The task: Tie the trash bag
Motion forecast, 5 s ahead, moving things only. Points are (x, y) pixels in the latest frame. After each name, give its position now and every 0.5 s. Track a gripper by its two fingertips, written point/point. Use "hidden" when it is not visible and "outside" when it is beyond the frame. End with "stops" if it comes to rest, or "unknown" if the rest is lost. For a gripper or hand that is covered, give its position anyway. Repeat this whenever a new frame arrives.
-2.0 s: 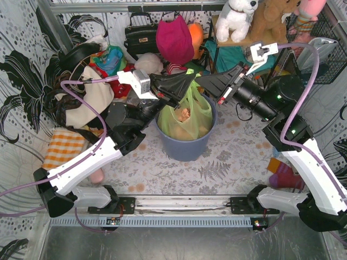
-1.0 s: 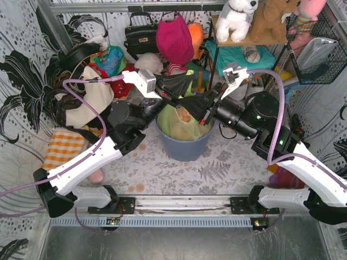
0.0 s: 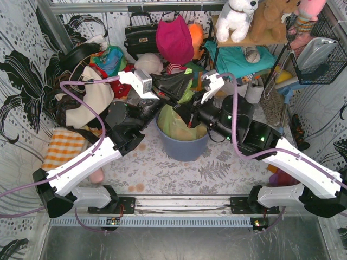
robot's left gripper: (192, 70)/(192, 71) (192, 71)/(192, 71) (194, 73)/(194, 73) (195, 74)/(195, 74) (185, 67)/(197, 79) (142, 60)/(160, 66) (155, 81)/(166, 86) (162, 91)/(168, 93) (164, 96)/(164, 96) (160, 100)/(163, 101) (156, 92)/(168, 96)
robot's right gripper: (174, 106)/(174, 106) (187, 100)/(187, 100) (187, 95)/(187, 95) (192, 84)/(192, 84) (181, 82)/(181, 82) (174, 89)/(174, 89) (176, 90)/(176, 90) (176, 90)/(176, 90) (178, 92)/(178, 92) stops

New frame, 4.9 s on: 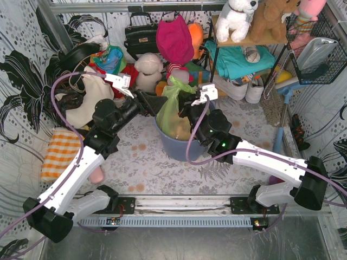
robot's left gripper: (156, 93)/(167, 96) (168, 95)/(168, 95) (173, 112)/(173, 112) (176, 118)/(176, 118) (171, 115)/(173, 117) (152, 97)/(158, 102) (157, 86)/(165, 87) (162, 90)/(168, 91) (165, 90)/(165, 90) (165, 84)/(165, 84) (164, 85)/(164, 85)
robot's right gripper: (179, 90)/(179, 90) (180, 90)/(180, 90) (178, 87)/(178, 87) (173, 85)/(173, 85) (165, 92)/(165, 92) (163, 96)/(163, 96) (163, 96)/(163, 96) (163, 96)/(163, 96) (163, 96)/(163, 96) (165, 97)/(165, 97) (170, 103)/(171, 99)

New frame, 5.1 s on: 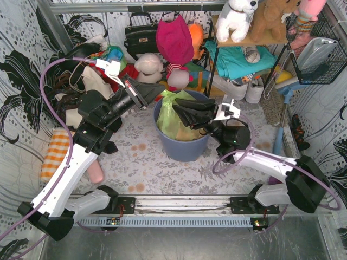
robot's left gripper: (164, 85)/(164, 85) (166, 84)/(166, 84) (166, 84)/(166, 84) (160, 83)/(168, 86) (148, 87)/(157, 86) (150, 91)/(156, 86) (167, 93)/(174, 88) (158, 87)/(167, 82) (161, 84)/(171, 80) (168, 81)/(168, 81) (171, 80)/(171, 80)
robot's right gripper: (174, 104)/(176, 100) (172, 103)/(179, 91) (172, 92)/(172, 92) (172, 91)/(172, 91) (172, 91)/(172, 91) (172, 91)/(172, 91) (171, 91)/(171, 91) (171, 91)/(171, 91) (171, 91)/(171, 91) (171, 91)/(171, 91) (170, 88)/(176, 80)

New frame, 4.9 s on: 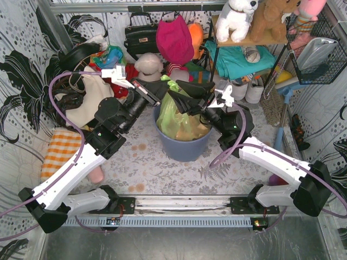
green plastic trash bag: (181, 114) (182, 114) (182, 114) (182, 113) (182, 114) (180, 114) (178, 116) (179, 117) (178, 116) (175, 123) (173, 128)
blue trash bin: (184, 126) (184, 126) (184, 126) (184, 126) (184, 126) (184, 126) (184, 126) (184, 126) (180, 129) (174, 135) (173, 136)
robot's left gripper: (171, 80)/(171, 80) (171, 80)/(171, 80) (171, 80)/(171, 80) (172, 80)/(172, 80) (173, 80)/(173, 80) (173, 72)/(173, 72) (170, 70)/(170, 70) (176, 79)/(176, 79) (175, 51)/(175, 51) (176, 75)/(176, 75) (170, 70)/(170, 70)
robot's right gripper: (170, 90)/(176, 82) (173, 89)/(178, 81) (174, 87)/(177, 82) (165, 74)/(168, 69) (166, 75)/(166, 75) (170, 117)/(170, 117) (172, 147)/(172, 147) (175, 156)/(175, 156) (177, 150)/(177, 150) (179, 159)/(179, 159) (172, 156)/(172, 156)

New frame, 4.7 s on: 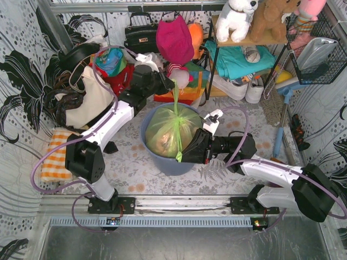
green plastic trash bag: (173, 130) (173, 127) (172, 124) (171, 123) (169, 124) (167, 121) (164, 113) (168, 107) (171, 104) stops
blue trash bin: (173, 139) (173, 135) (173, 131) (171, 130) (168, 132) (167, 131) (165, 126) (168, 120) (171, 118) stops
robot's left gripper: (173, 81)/(173, 81) (165, 61)/(165, 61) (167, 79)/(167, 79) (164, 58)/(164, 58) (168, 79)/(168, 79) (164, 70)/(164, 70) (168, 45)/(168, 45) (170, 49)/(171, 49) (159, 41)/(171, 43) (122, 57)/(142, 53) (100, 124)/(118, 114)
robot's right gripper: (177, 161)/(177, 161) (173, 161)/(173, 161) (173, 164)/(173, 164) (167, 158)/(167, 158) (170, 161)/(170, 161) (166, 155)/(166, 155) (149, 100)/(149, 100) (158, 87)/(159, 86) (160, 86)/(169, 76) (192, 70)/(215, 58) (243, 115)/(263, 117)

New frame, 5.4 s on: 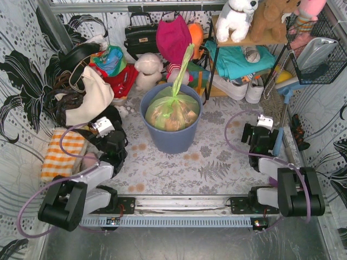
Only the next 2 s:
robot's left gripper: (97, 136)/(114, 127) (104, 128)/(121, 122) (108, 123)/(126, 120) stops
robot's right gripper: (249, 132)/(268, 136) (244, 125)/(262, 128) stops

